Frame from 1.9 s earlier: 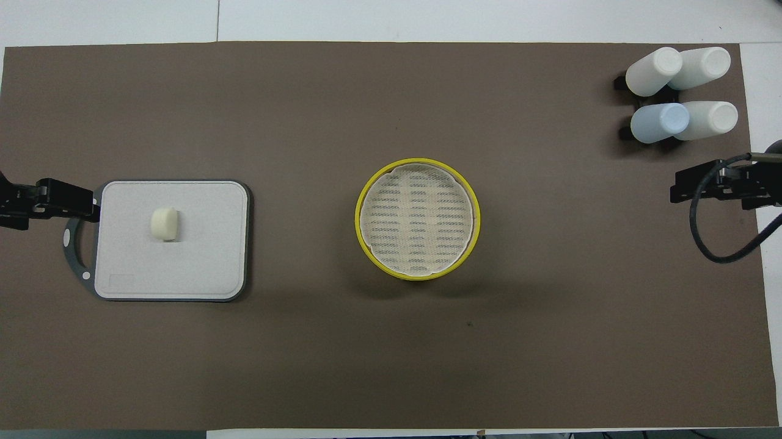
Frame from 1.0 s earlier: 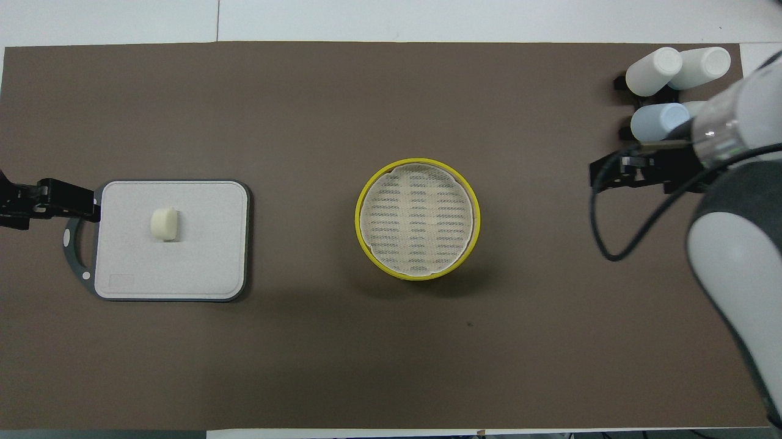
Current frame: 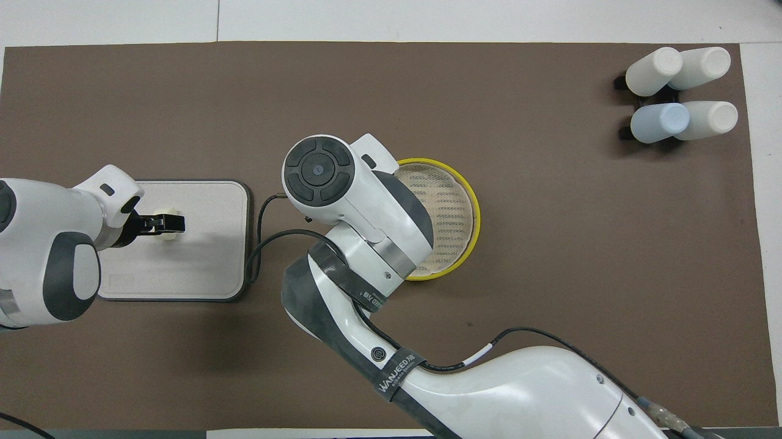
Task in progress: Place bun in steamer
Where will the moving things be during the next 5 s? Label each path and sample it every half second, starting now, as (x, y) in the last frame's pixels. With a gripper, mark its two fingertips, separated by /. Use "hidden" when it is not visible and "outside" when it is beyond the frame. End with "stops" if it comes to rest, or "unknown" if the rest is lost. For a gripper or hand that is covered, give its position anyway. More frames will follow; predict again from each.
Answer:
pale bun: (165, 224) (165, 224) (167, 224) (197, 186) (325, 182) hidden hidden (404, 211) (404, 211) hidden hidden
yellow-rimmed woven steamer lid: (418, 218) (418, 218) (420, 218) (527, 178) (616, 156) (659, 158) (660, 159) (656, 157) hidden (426, 200) (429, 202)
robot's left gripper: (181, 225)/(138, 230) (186, 223)/(146, 226) (174, 223)/(164, 224) (180, 191)/(169, 193) (336, 173)/(325, 177) (405, 198)/(393, 203) (407, 206)/(392, 211) (401, 190)/(358, 208) (256, 165)/(201, 183) (118, 187)/(54, 199) (97, 204)/(30, 216)
robot's right gripper: (372, 209)/(324, 208) (372, 224)/(345, 224) (363, 225)/(358, 225) (443, 184)/(438, 185) (557, 169)/(552, 170) (607, 173)/(602, 175) (603, 176)/(598, 178) (590, 172)/(585, 174) (449, 186)/(443, 187) (365, 206)/(360, 207) (370, 206)/(365, 207)

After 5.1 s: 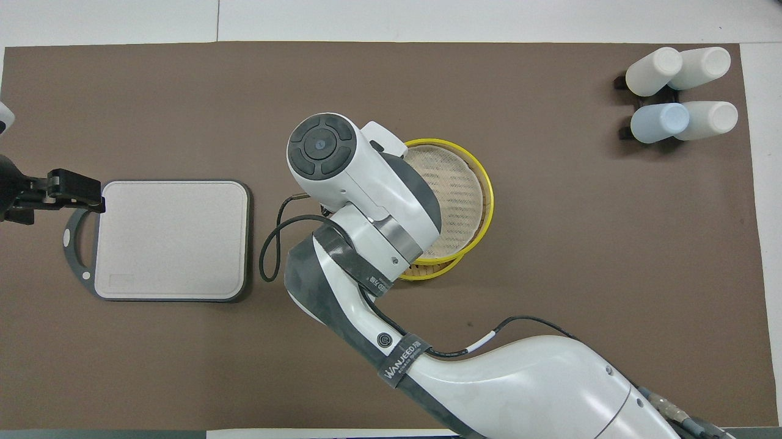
yellow-rimmed woven steamer lid: (430, 202) (422, 209) (422, 214) stops
robot's right gripper: (368, 207)/(363, 207) (366, 211)/(361, 211) (365, 216)/(360, 216) (364, 218)/(359, 218) (361, 218)/(356, 218) (367, 219)/(351, 220) (393, 216)/(345, 216) (547, 183)/(489, 173) (673, 205)/(606, 196) (698, 212)/(634, 206) (736, 191)/(670, 182)

